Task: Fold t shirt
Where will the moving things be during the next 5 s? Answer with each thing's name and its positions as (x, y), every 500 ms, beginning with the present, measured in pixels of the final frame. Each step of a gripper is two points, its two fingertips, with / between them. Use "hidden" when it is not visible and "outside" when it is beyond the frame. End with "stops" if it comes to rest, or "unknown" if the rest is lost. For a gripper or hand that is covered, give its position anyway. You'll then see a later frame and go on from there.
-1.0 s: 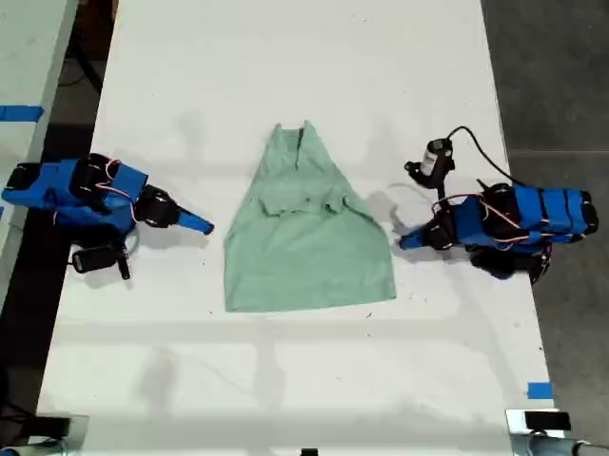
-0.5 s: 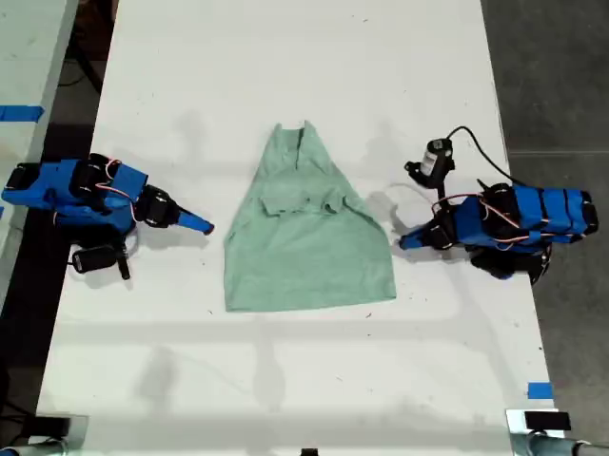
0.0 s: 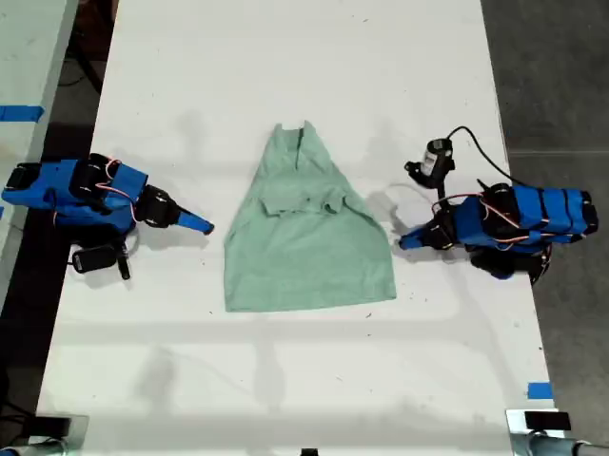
robot's left gripper: (210, 228)/(211, 230) (210, 228)/(211, 230) (210, 229)/(214, 228) (213, 210)/(215, 209) (213, 211)/(214, 210) (213, 210)/(214, 210) (213, 210)/(214, 210) (213, 211)/(214, 210) (212, 210)/(213, 210) (213, 207)/(213, 207) (213, 204)/(214, 203)
robot's right gripper: (402, 246)/(404, 244) (402, 246)/(404, 244) (399, 248)/(400, 248) (405, 240)/(415, 242) (387, 245)/(401, 245) (378, 236)/(380, 236) (311, 247)/(315, 246) (331, 238)/(348, 233) (395, 243)/(397, 243) (400, 247)/(406, 243) (400, 247)/(404, 243)

